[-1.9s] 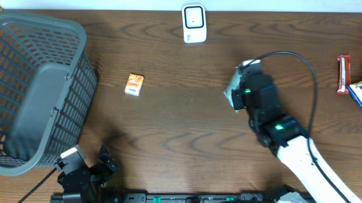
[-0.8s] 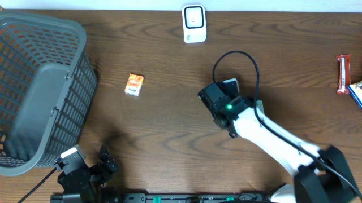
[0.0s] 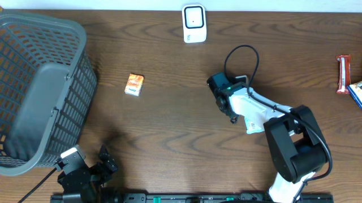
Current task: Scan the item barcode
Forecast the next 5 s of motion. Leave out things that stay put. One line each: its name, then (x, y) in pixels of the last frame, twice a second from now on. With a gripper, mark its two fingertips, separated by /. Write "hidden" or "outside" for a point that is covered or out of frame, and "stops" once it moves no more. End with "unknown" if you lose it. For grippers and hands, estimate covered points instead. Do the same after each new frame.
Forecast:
light teal packet: (255, 117) (241, 107) (216, 112) (202, 111) (196, 106) (190, 110) (199, 114) (200, 119) (198, 123) (198, 123) hidden
robot's right gripper: (241, 105)/(258, 104) (241, 104)/(245, 104) (193, 115)/(193, 115) (190, 99)/(190, 99) (185, 88)/(185, 88) (175, 97)/(175, 97) (193, 98)/(193, 98) (211, 87)/(216, 92) (206, 96)/(218, 97) (180, 122)/(198, 111) (188, 118)/(192, 116)

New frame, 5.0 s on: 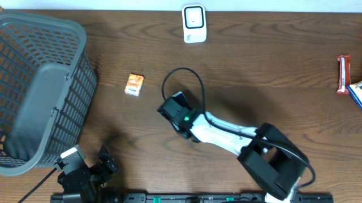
light teal packet: hidden (186, 126) (169, 78) (175, 42) (191, 16) (193, 14) (201, 10) (208, 6) (254, 32) (301, 58) (331, 76)
robot's right gripper: (188, 118)/(192, 116) (175, 120)/(176, 120) (164, 69)/(164, 69) (176, 36)/(176, 35) (192, 4)/(192, 4) (196, 3)/(197, 3) (189, 9)/(189, 8) outside (236, 29)/(237, 29) (331, 44)/(332, 45) (328, 57)/(355, 69)

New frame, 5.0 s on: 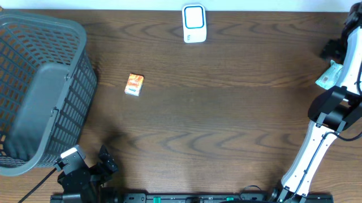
small orange and white pack: (134, 85) (134, 85) (134, 85) (134, 85) (134, 85) (135, 74) (138, 71) (140, 72) (146, 69) (157, 91) (165, 97)
robot's right gripper: (328, 57)/(355, 69) (218, 44)/(240, 54) (143, 73)/(158, 57) (132, 84)/(141, 66) (132, 83)/(135, 77) (130, 89)/(137, 75) (133, 86)/(142, 73) (136, 74)/(142, 68) (144, 66)/(146, 65) (165, 85)/(166, 85) (160, 101)/(161, 101)

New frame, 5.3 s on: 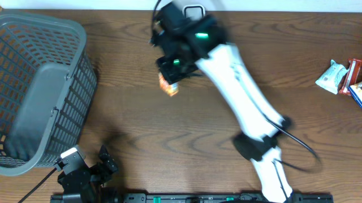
small orange and white pack: (168, 84) (185, 54) (202, 23) (209, 5) (201, 3) (194, 2) (227, 25) (288, 65) (342, 100) (338, 72) (351, 71)
robot's right gripper: (168, 76)/(169, 76) (216, 79)/(217, 79) (213, 22)/(214, 22) (202, 4)/(203, 4) (191, 8)/(192, 8) (189, 6)/(190, 6) outside (330, 31)/(331, 32) (344, 93)/(359, 99) (353, 44)/outside outside

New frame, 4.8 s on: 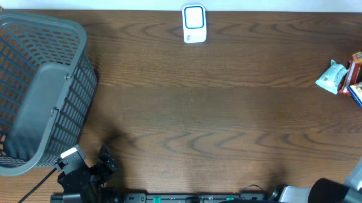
small orange and white pack: (361, 58) (337, 90) (338, 96) stops
robot's right gripper: outside (346, 73)/outside (331, 77)/(357, 97) (318, 100)/(345, 125) (307, 119)/(337, 141) (291, 161)/(332, 172) (272, 185)/(323, 175) (265, 160)/(310, 139) (251, 130)/(287, 110) (246, 122)/(280, 106) (254, 114)/(288, 105)

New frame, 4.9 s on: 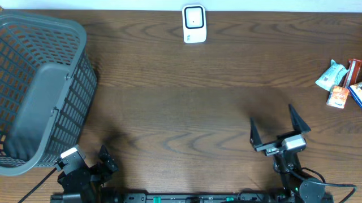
robot's left gripper: (75, 162)/(103, 148) (75, 162)/(103, 148) (75, 162)/(103, 148) (75, 162)/(103, 148) (75, 162)/(103, 148) (78, 138)/(105, 126) (84, 123)/(110, 113) (90, 118)/(119, 114) stops
robot's right gripper: (252, 116)/(287, 105) (255, 116)/(286, 112) (259, 116)/(291, 113) stops

